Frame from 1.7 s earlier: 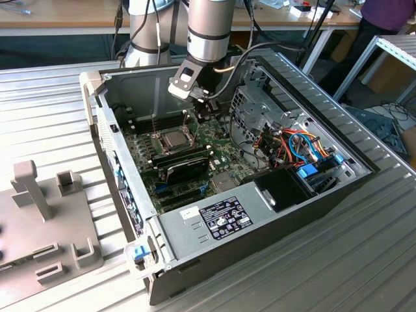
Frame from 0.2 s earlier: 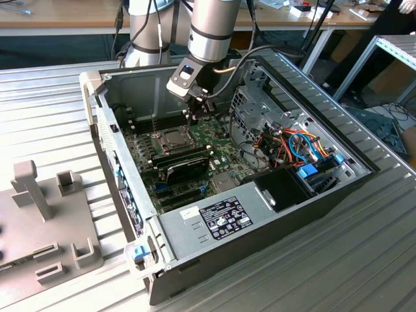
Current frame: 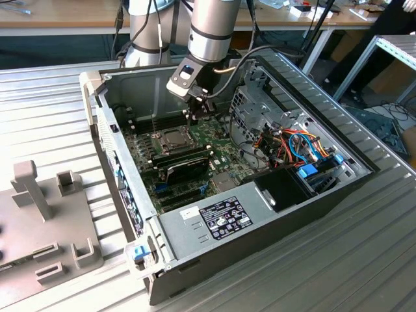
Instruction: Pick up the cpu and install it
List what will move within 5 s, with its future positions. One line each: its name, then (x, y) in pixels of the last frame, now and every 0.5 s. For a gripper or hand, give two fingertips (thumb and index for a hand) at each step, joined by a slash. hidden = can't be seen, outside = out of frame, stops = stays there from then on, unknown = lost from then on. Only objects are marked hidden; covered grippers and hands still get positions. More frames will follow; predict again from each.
white-gloved human hand: outside outside outside (397, 12)/(400, 17) (399, 14)/(402, 19) (400, 17)/(404, 21) (402, 19)/(405, 23) outside outside outside outside
gripper: (194, 122)/(194, 122) (192, 122)/(192, 122) (188, 124)/(187, 123) (183, 125)/(183, 125) (177, 128)/(177, 127) (171, 130)/(171, 130) (168, 131)/(168, 131) (166, 133)/(166, 133) (165, 135)/(165, 135) stops

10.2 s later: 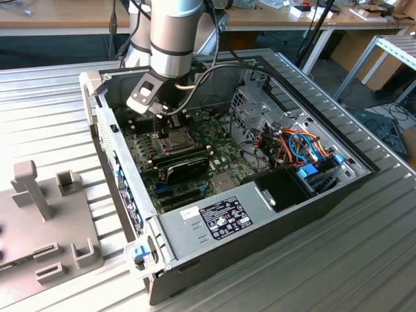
white-gloved human hand: outside outside outside (378, 100)/(382, 105) (372, 101)/(376, 105) (362, 102)/(366, 106) (353, 103)/(356, 108) (367, 102)/(373, 107) (338, 88)/(338, 93) (341, 81)/(339, 88) (365, 80)/(364, 88)
gripper: (165, 135)/(164, 135) (165, 135)/(165, 134) (165, 135)/(165, 134) (166, 134)/(166, 134) (166, 134)/(166, 134) (168, 134)/(168, 134) (169, 134)/(169, 133) (169, 133)/(169, 133) (170, 133)/(170, 133) (171, 133)/(171, 133) (173, 133)/(173, 132)

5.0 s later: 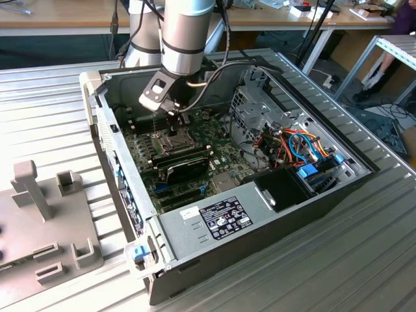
white-gloved human hand: (365, 80)/(364, 88) (356, 83)/(355, 90) (346, 86)/(346, 92) (336, 89)/(337, 94) (326, 92)/(328, 96) outside outside outside outside outside outside

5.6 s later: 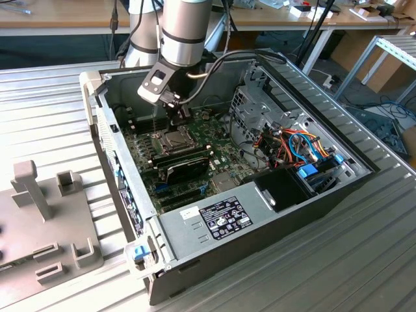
gripper: (173, 128)/(173, 127) (173, 126)/(173, 126) (169, 127)/(169, 127) (164, 128)/(164, 128) (160, 129)/(160, 129) (160, 129)/(160, 129) (160, 129)/(160, 128) (160, 127)/(160, 127) (160, 127)/(160, 126) (156, 127)/(156, 127) (155, 127)/(155, 127)

